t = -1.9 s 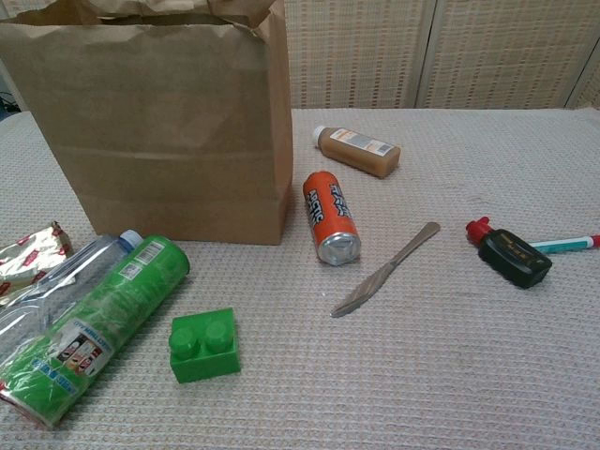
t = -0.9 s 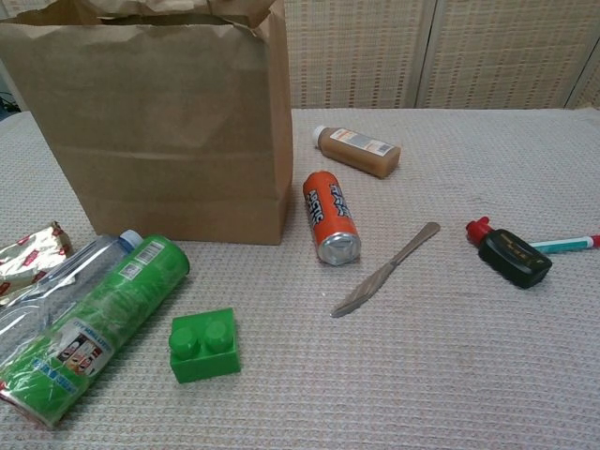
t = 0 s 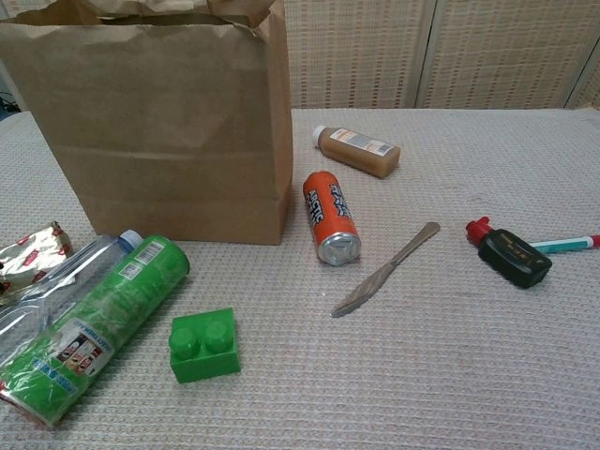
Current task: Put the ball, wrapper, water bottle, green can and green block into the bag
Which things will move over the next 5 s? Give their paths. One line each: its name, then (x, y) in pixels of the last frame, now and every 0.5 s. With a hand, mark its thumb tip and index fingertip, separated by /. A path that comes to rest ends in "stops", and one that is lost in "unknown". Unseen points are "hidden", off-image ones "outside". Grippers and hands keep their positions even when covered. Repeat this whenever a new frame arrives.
grey and black robot hand: outside outside outside outside outside (194, 25)/(206, 2) (174, 3)/(184, 0) outside (0, 258)/(21, 186) (9, 268)/(39, 200) (13, 284)/(44, 219)

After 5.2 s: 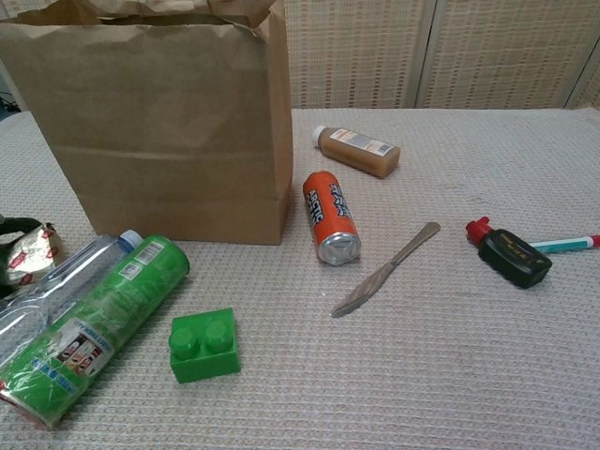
gold and red foil wrapper: (27, 258) (28, 196) (4, 41) (85, 4) hidden (115, 4) (99, 10) hidden hidden hidden hidden
brown paper bag: (161, 118) (161, 118) (166, 116) (201, 118) (194, 112) (157, 117) stops
grey and black robot hand: (11, 290)/(40, 225) (8, 215)/(17, 169) outside outside outside outside (133, 3)/(141, 0) (131, 1)/(145, 0) outside (0, 211)/(10, 170) (0, 287)/(45, 247)

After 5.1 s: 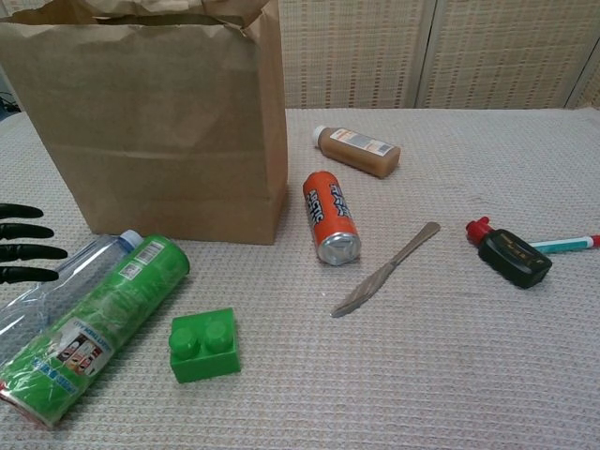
clear plastic water bottle: (56, 296) (60, 295) (54, 287) (51, 293) (7, 188) hidden hidden (92, 6) (105, 8) (127, 11) hidden
grey and black robot hand: (0, 314)/(57, 276) (0, 342)/(88, 307) (5, 314)/(92, 288) (13, 316)/(76, 308) (0, 234)/(9, 229) outside outside outside outside (127, 16)/(136, 0) outside

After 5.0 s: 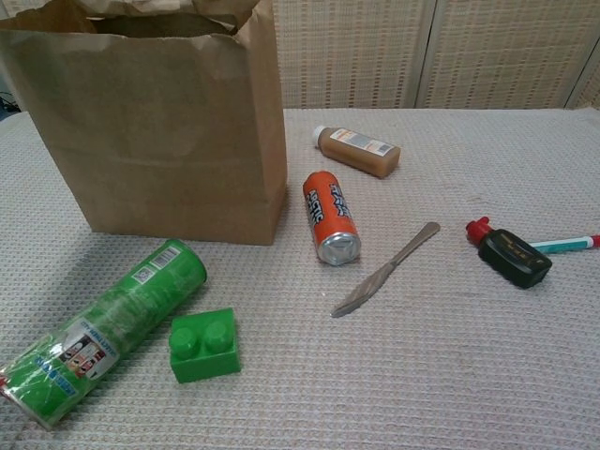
tall green chip can: (101, 334) (101, 334) (101, 334) (102, 334) (105, 336) (103, 332) (95, 334) (48, 258) (7, 143) (3, 21) hidden
grey and black robot hand: outside outside outside (20, 298)/(110, 291) (59, 327)/(153, 339) (72, 325)/(155, 337) (80, 333)/(148, 347) (35, 254)/(92, 263) (0, 145)/(37, 146) outside outside

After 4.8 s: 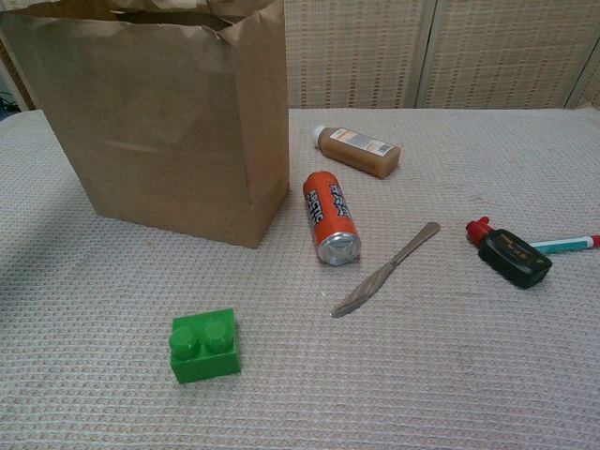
tall green chip can: hidden (96, 3) (124, 5) (125, 8) (136, 15) hidden hidden hidden hidden hidden hidden
grey and black robot hand: outside (80, 9)/(108, 0) (117, 19)/(141, 0) (138, 16)/(150, 0) (148, 34)/(164, 4) (187, 8)/(197, 0) outside outside (0, 323)/(64, 206) (64, 407)/(168, 307) (123, 393)/(218, 308)

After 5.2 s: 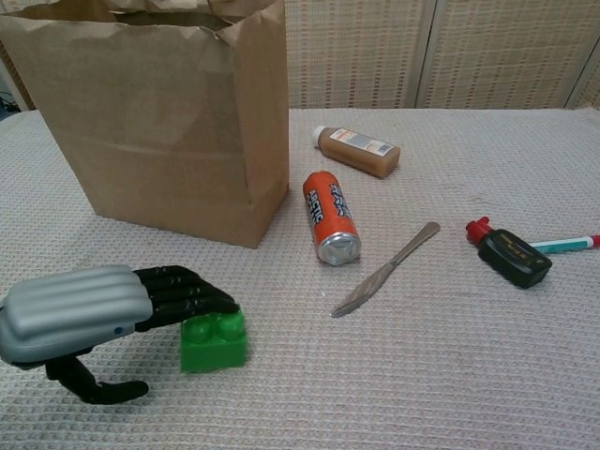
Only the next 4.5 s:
green toy block: (214, 338) (206, 348) (206, 348) (196, 346) (135, 261) hidden hidden hidden hidden hidden
grey and black robot hand: (147, 387)/(238, 308) (167, 372)/(253, 299) (172, 384)/(257, 317) (168, 363)/(236, 317) (113, 284)/(169, 232) outside outside (91, 16)/(117, 0) (142, 19)/(159, 0) outside

